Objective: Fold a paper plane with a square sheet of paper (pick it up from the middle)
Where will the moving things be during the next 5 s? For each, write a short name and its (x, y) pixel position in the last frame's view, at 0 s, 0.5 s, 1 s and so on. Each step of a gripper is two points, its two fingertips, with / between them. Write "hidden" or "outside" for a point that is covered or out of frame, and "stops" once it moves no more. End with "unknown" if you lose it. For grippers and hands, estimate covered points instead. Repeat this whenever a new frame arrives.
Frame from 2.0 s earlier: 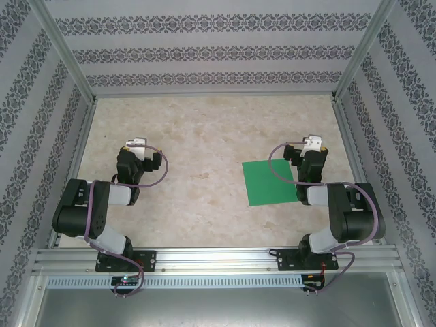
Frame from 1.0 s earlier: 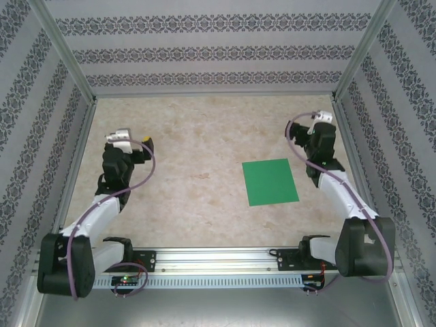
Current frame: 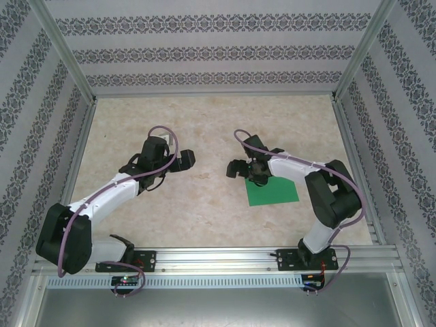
green square paper sheet: (270, 182) (261, 179) (258, 178) (258, 178) (258, 178) (257, 177) (257, 177) (256, 176) (247, 173) (233, 171) (232, 171)
robot's left gripper: (170, 161)/(191, 157) (170, 160)/(191, 155) (189, 162)/(211, 160) (196, 167)/(217, 165) (195, 165)/(216, 164) (195, 164)/(217, 163) (196, 163)/(218, 161) (196, 163)/(218, 162) (194, 164)/(216, 162) (188, 157)/(210, 155) (193, 161)/(214, 159)
robot's right gripper: (231, 175)/(251, 180) (214, 167)/(235, 171) (246, 160)/(269, 163) (241, 173)/(264, 173) (241, 179)/(263, 178) (244, 172)/(266, 174) (241, 175)/(264, 176) (244, 174)/(260, 175) (245, 165)/(254, 166) (223, 153)/(230, 158) (233, 164)/(242, 171)

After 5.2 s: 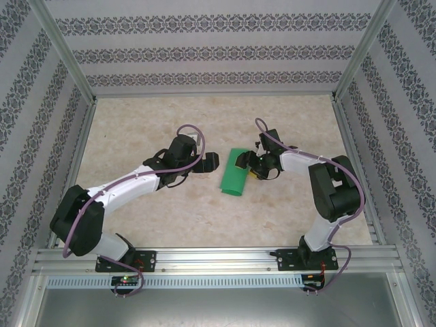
robot's left gripper: (195, 161)/(215, 160) (200, 165)/(218, 164) (201, 163)/(219, 163) (201, 163)/(219, 163) (202, 163)/(219, 163) (203, 164)/(218, 163) (213, 166)/(216, 166) (215, 167)/(217, 167) stops

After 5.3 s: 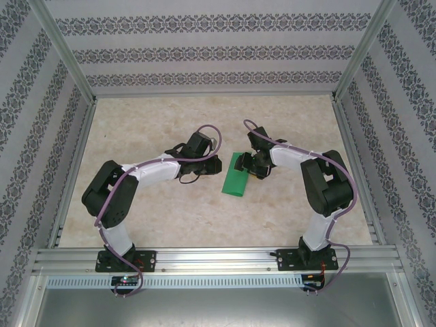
robot's left gripper: (217, 168)/(220, 168) (219, 168)/(221, 168) (228, 171)/(229, 171) (231, 171)/(232, 171) stops
robot's right gripper: (238, 170)/(251, 176) (238, 170)/(251, 176) (239, 170)/(251, 176) (239, 171)/(251, 176) (238, 170)/(251, 175) (251, 162)/(260, 168) (239, 167)/(239, 167) (240, 175)/(241, 176) (241, 176)/(242, 178) (239, 178)/(241, 179) (241, 183)/(243, 184)

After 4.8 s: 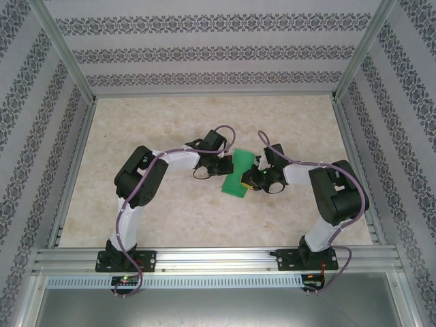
robot's right gripper: (240, 183)/(242, 185) (238, 182)/(240, 184) (240, 189)/(243, 191) (238, 187)/(240, 188) (239, 185)/(241, 187) (239, 189)/(241, 191) (237, 187)/(239, 188) (237, 193)/(240, 194) (238, 195)/(240, 196) (245, 170)/(247, 172) (246, 176)/(248, 178)

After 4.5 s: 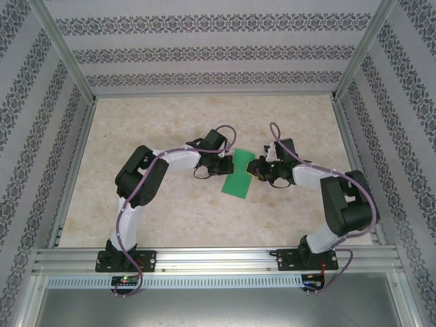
robot's right gripper: (245, 170)/(247, 172) (246, 176)/(248, 177) (244, 171)/(246, 173) (244, 157)/(246, 159) (244, 163)/(246, 164) (246, 152)/(248, 154) (247, 158)/(250, 161) (249, 157)/(251, 159) (250, 152)/(252, 154) (250, 154)/(252, 156) (256, 156)/(262, 160)

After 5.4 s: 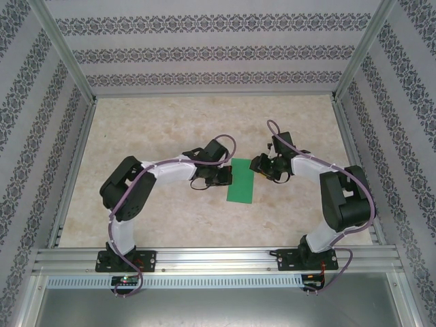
robot's left gripper: (229, 183)/(229, 183) (221, 172)/(222, 172) (218, 169)/(219, 168) (218, 168)/(220, 168) (220, 177)/(224, 177) (218, 178)/(222, 177) (219, 178)/(222, 177) (219, 180)/(224, 179) (218, 194)/(224, 192) (219, 197)/(225, 195) (221, 193)/(227, 192)
robot's right gripper: (251, 169)/(259, 173) (247, 172)/(255, 176) (241, 174)/(249, 178) (240, 173)/(248, 177) (241, 171)/(247, 175) (238, 176)/(245, 179) (238, 179)/(245, 183) stops

